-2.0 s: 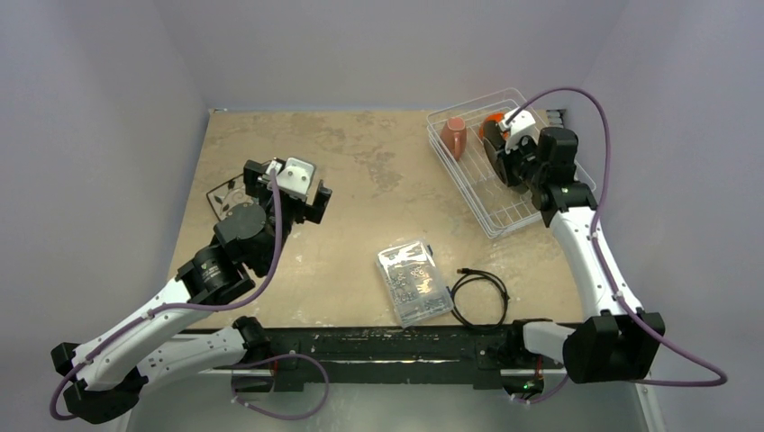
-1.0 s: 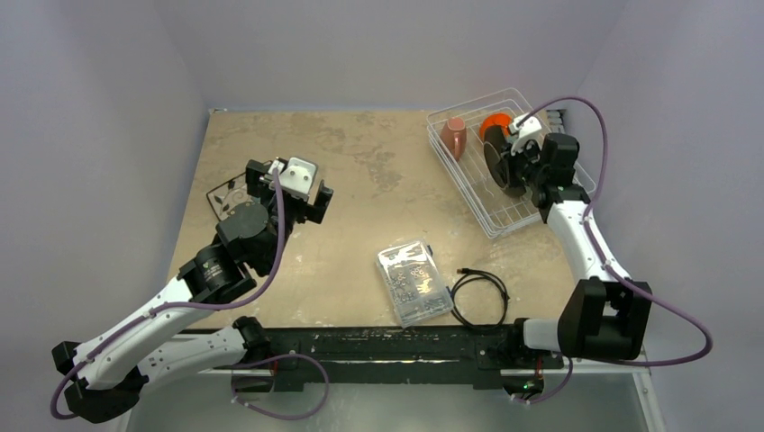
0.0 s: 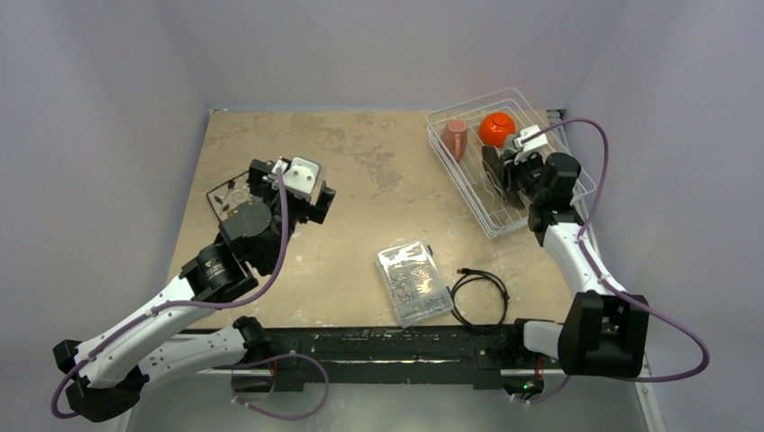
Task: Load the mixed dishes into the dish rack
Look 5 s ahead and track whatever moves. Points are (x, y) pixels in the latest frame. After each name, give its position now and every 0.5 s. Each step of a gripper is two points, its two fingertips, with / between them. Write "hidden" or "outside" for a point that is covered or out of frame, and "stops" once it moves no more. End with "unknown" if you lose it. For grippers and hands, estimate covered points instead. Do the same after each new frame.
robot's left gripper: (283, 164)/(324, 180) (284, 164)/(325, 180) (287, 164)/(327, 181) (295, 164)/(334, 182) (312, 170)/(347, 189) (277, 205)/(317, 210) (266, 245)/(293, 224) (275, 258)/(279, 227) (272, 241)/(265, 218) (267, 232)/(263, 215) (263, 219)/(263, 219)
robot's right gripper: (498, 162)/(508, 158) (504, 158)/(517, 154) (461, 167)/(475, 159) (380, 231)/(390, 219) (366, 262)/(376, 249) (385, 253)/(409, 225) (395, 242)/(424, 225) (405, 235)/(436, 223) stops

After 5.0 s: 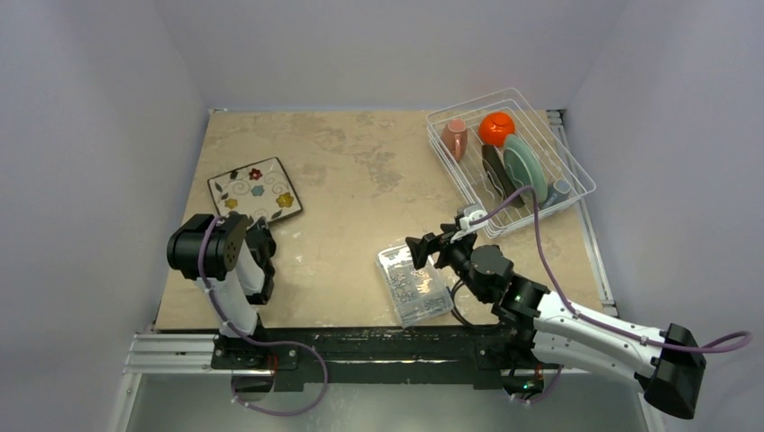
square floral plate: (254, 195) (261, 197) (262, 206) (278, 223) (287, 229) (294, 224) (299, 223) (303, 227) (305, 231) (304, 230) (324, 227)
robot's left gripper: (262, 219)/(262, 219) (264, 221)/(264, 221) (260, 222)/(260, 222) (265, 237)/(265, 236) (270, 240)/(270, 240) (274, 234)/(274, 234) (279, 235)/(279, 235) (281, 236)/(281, 236) (283, 243)/(283, 243) (284, 241)/(284, 240) (265, 229)/(278, 201)
robot's right gripper: (408, 238)/(439, 226) (407, 240)/(437, 228) (406, 240)/(437, 229) (405, 242)/(435, 232) (405, 243)/(435, 234) (406, 235)/(437, 223) (360, 260)/(387, 229) (325, 278)/(340, 242) (313, 263)/(324, 238) (314, 258)/(314, 258) (330, 256)/(330, 255)

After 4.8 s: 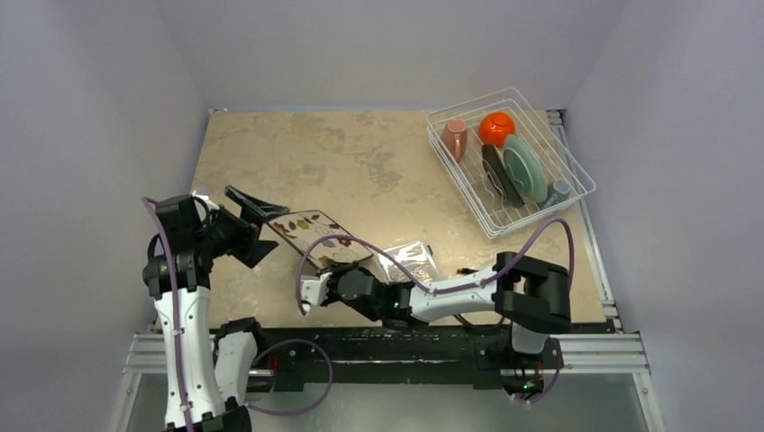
square floral plate: (320, 241) (333, 197) (391, 193) (449, 189) (472, 178) (479, 158) (498, 147) (498, 162) (497, 173) (481, 177) (477, 179)
robot's left gripper: (277, 241)/(287, 210) (252, 220)/(271, 196) (268, 199)/(285, 180) (300, 170)/(326, 162) (296, 174)/(323, 170) (299, 176)/(325, 172) (300, 177)/(326, 173) (303, 179)/(328, 174) stops
robot's right gripper: (324, 261)/(324, 261) (353, 224)/(353, 224) (421, 188)/(422, 188) (475, 175)/(476, 175) (466, 156)/(467, 156) (476, 138)/(476, 138) (507, 120)/(507, 120) (493, 139)/(494, 139) (492, 149)/(492, 149) (482, 147)/(491, 143) (475, 143)/(488, 137)

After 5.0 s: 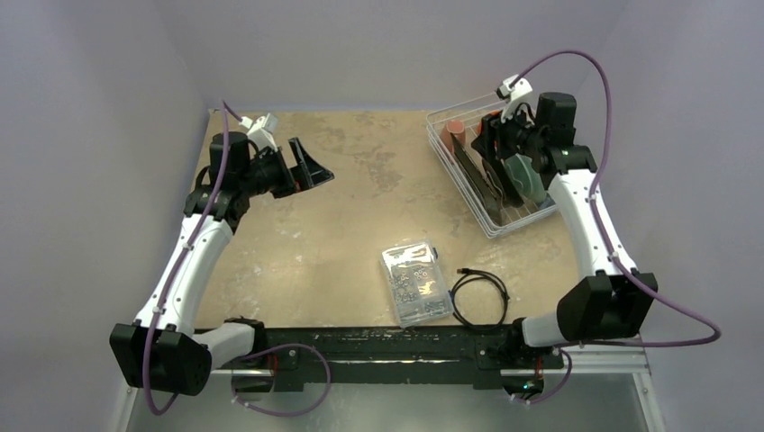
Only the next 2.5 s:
robot's left gripper: (308, 182)/(332, 175) (309, 183)/(333, 176) (306, 180)/(330, 178) (280, 173)/(312, 183) (212, 196)/(251, 208) (183, 212)/(222, 223)
robot's right gripper: (474, 143)/(488, 136) (462, 139)/(480, 125) (510, 127)/(556, 110) (574, 138)/(608, 149) (609, 168)/(638, 182) (632, 176)/(656, 196)

